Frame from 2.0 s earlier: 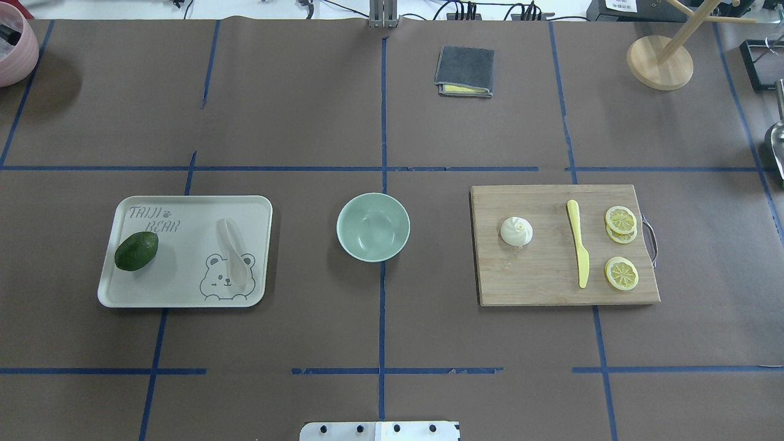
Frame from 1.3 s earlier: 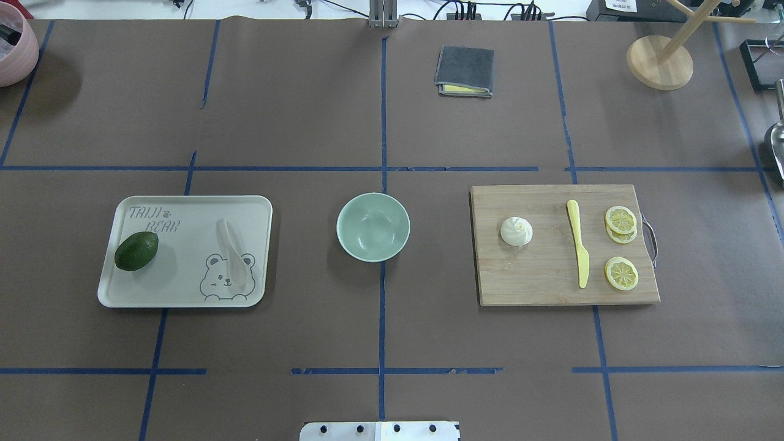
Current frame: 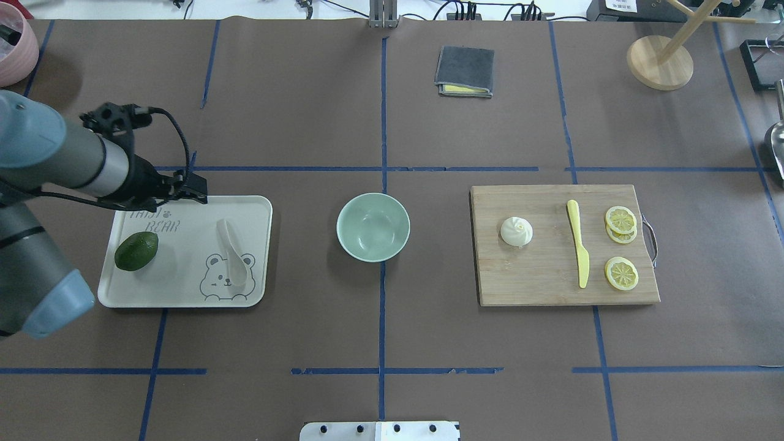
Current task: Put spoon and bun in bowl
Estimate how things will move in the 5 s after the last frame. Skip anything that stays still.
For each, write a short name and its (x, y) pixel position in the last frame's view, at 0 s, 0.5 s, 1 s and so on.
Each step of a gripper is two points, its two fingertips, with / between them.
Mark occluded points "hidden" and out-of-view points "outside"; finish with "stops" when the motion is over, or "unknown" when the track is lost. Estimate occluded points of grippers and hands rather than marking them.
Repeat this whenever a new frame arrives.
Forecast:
white soup spoon: (233, 256) (233, 256) (233, 256) (233, 256) (233, 256) (231, 251) (231, 230) (244, 201) (265, 195) (278, 196) (308, 199)
robot's left gripper: (152, 201)/(199, 195) (202, 229)/(246, 222) (207, 239)/(249, 232) (211, 242)/(248, 237) (223, 242)/(237, 240) (229, 238)/(232, 237) (220, 203)/(223, 202) (237, 174)/(240, 173) (261, 167)/(264, 166) (273, 170)/(277, 169) (307, 176)/(310, 174)
robot's right gripper: outside (778, 132)/outside (727, 129)/(774, 134) (695, 127)/(742, 134) (676, 133)/(723, 139) (634, 140)/(682, 146) (557, 170)/(605, 175) (512, 210)/(559, 211) (489, 229)/(535, 229) (493, 229)/(536, 229) (510, 227)/(521, 226)

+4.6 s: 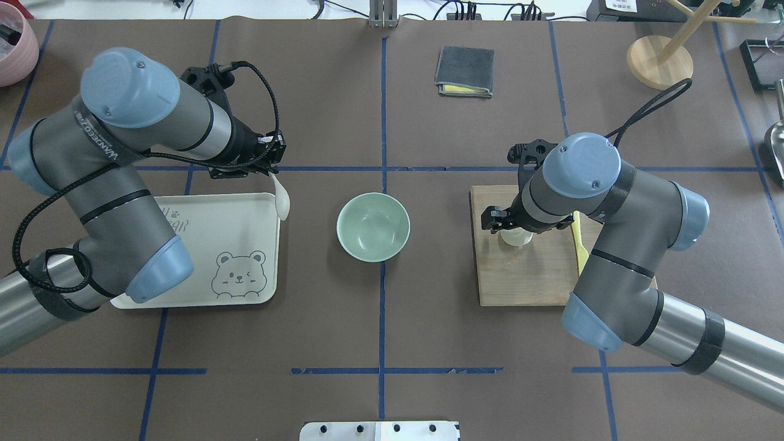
white soup spoon: (281, 196) (316, 200) (352, 203) (368, 210) (374, 221) stops
white steamed bun: (516, 232) (518, 225) (520, 219) (514, 208) (492, 194) (457, 188) (417, 200) (381, 229) (384, 240) stops
robot's left gripper: (280, 171)/(283, 169) (314, 177)/(317, 175) (347, 182)/(350, 180) (352, 183)/(356, 181) (326, 189)/(359, 170) (259, 151)/(305, 136) (165, 108)/(218, 107) (81, 69)/(138, 79) (7, 42)/(67, 61) outside outside
robot's right gripper: (495, 228)/(535, 227) (512, 226)/(519, 226) (516, 211)/(522, 211) (513, 198)/(517, 198) (495, 187)/(499, 188) (453, 179)/(457, 179) (394, 202)/(399, 201) (370, 211)/(381, 211) (342, 204)/(389, 207) (397, 178)/(449, 179) (539, 141)/(590, 135)

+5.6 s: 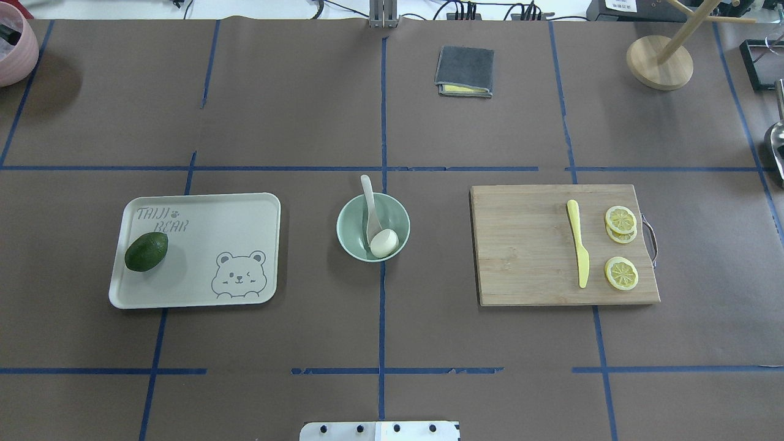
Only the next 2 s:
robot's right gripper: (768, 152)/outside outside outside stops

